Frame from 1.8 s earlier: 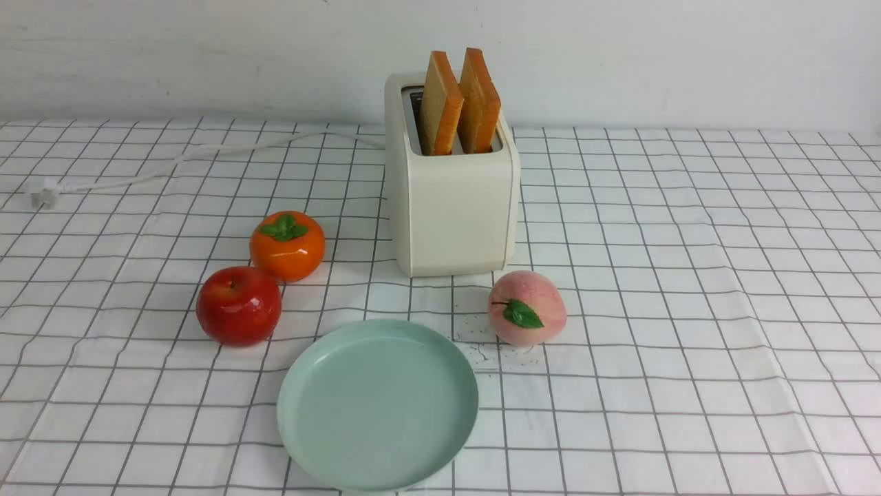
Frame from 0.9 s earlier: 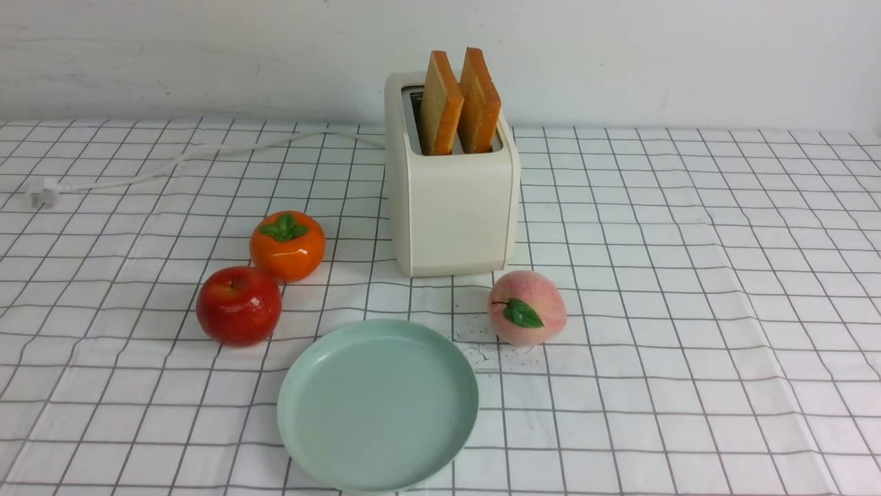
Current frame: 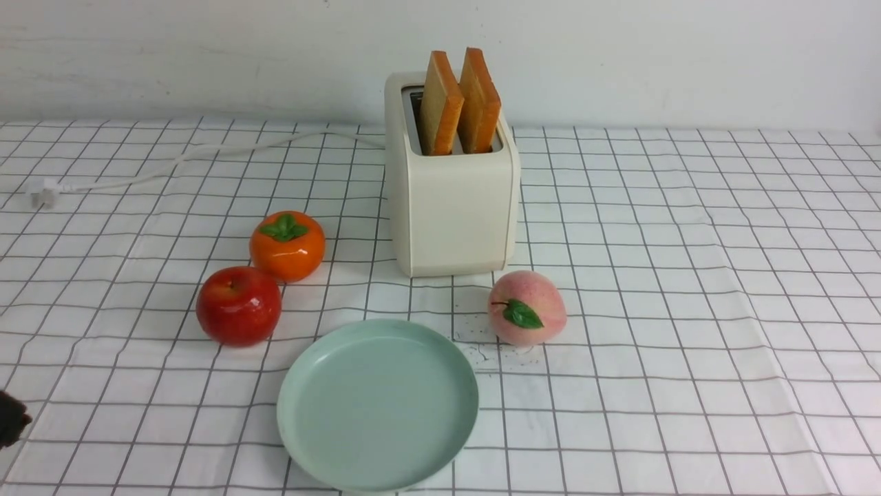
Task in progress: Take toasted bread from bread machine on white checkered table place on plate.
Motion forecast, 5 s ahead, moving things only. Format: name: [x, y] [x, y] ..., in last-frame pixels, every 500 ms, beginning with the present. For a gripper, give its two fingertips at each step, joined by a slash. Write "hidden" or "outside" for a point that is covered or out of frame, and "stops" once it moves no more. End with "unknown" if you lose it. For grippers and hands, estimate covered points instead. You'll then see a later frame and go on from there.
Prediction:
toasted bread slice: [440, 110] [440, 110] [440, 110] [440, 110] [437, 110] [430, 83] [347, 50] [308, 393] [390, 383] [398, 395] [390, 398]
robot's left gripper: outside/[2, 405] [109, 307]/[109, 307] [393, 153]/[394, 153] [414, 72]/[465, 72] [425, 93]/[469, 97] [438, 61]/[443, 61] outside [286, 334]/[292, 334] [343, 318]/[346, 317] [359, 344]/[363, 342] [327, 355]/[367, 350]

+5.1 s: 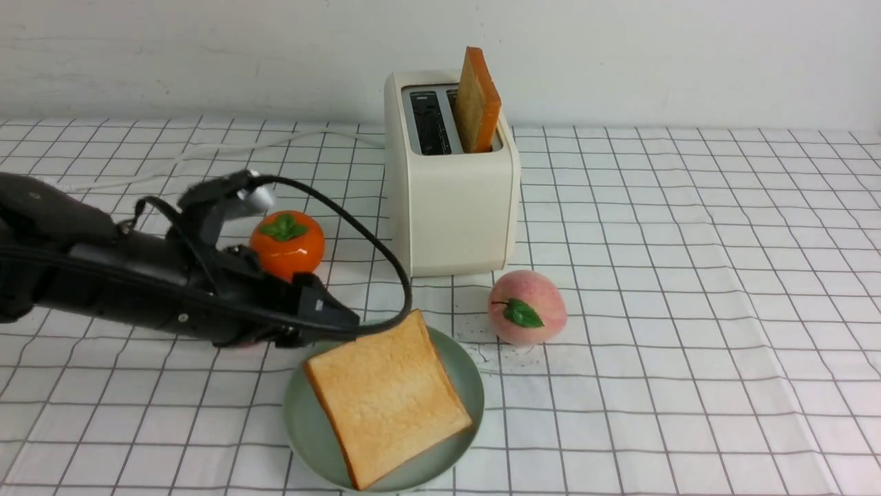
toasted bread slice: [478, 107] [478, 107] [478, 107] [478, 107] [478, 107] [478, 107] [475, 107] [468, 107] [493, 36] [529, 219] [390, 330]
robot's left gripper: [310, 329]/[354, 329] [222, 200]/[223, 200] [122, 191]/[122, 191] [168, 242]/[168, 242] [172, 244]/[172, 244] [172, 244]/[172, 244] [172, 246]/[172, 246] [174, 267]/[174, 267] [173, 267]/[174, 267] [176, 268]/[178, 269] [176, 295]/[178, 296]
robot's right gripper: outside outside outside outside outside [585, 129]/[596, 127] [462, 87]/[510, 81] [462, 96]/[481, 93] outside [593, 105]/[602, 103] [414, 284]/[420, 286]

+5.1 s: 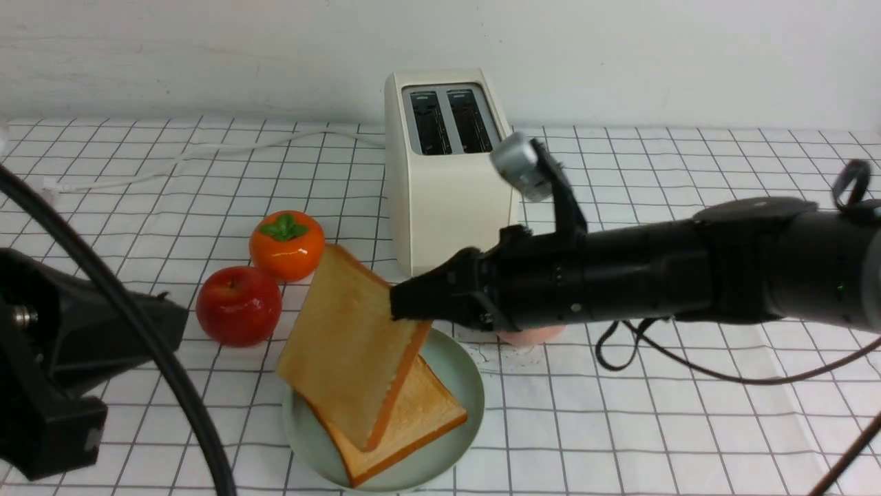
toasted bread slice: [354, 346] [365, 363] [384, 382] stops
robot's left gripper: [175, 322]/[177, 324] [171, 351]/[174, 353] [166, 297]/[170, 299] outside [18, 464]/[18, 464] [35, 464]/[35, 464] [36, 465]/[36, 465] [37, 467]/[37, 468] [36, 467]/[38, 468] [24, 456]/[25, 456] outside
robot's right gripper: [394, 303]/[400, 304] [393, 331]/[404, 334] [475, 313]/[512, 323] [828, 345]/[829, 345] outside outside outside outside stops

